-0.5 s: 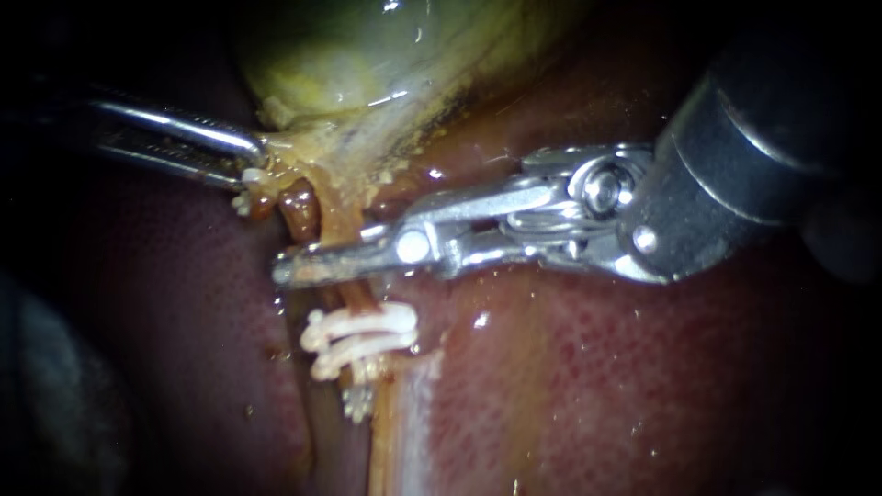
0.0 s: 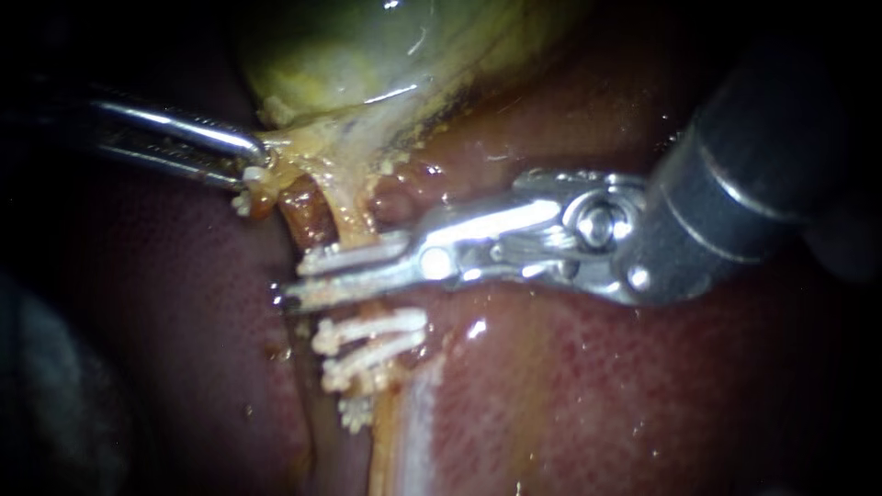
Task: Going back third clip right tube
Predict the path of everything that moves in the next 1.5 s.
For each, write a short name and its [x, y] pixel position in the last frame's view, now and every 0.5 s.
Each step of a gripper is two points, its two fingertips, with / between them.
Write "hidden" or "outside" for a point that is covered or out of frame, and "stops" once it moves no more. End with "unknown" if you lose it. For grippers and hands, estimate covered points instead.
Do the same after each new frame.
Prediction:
white surgical clip: [351, 256] [354, 252] [360, 257] [371, 263]
left gripper: [273, 152]/[251, 187] [273, 152]/[251, 187] [281, 157]/[259, 192] [296, 165]/[274, 198]
right gripper: [280, 287]/[277, 299] [412, 241]/[386, 309] [521, 245]/[523, 338] [553, 244]/[554, 338]

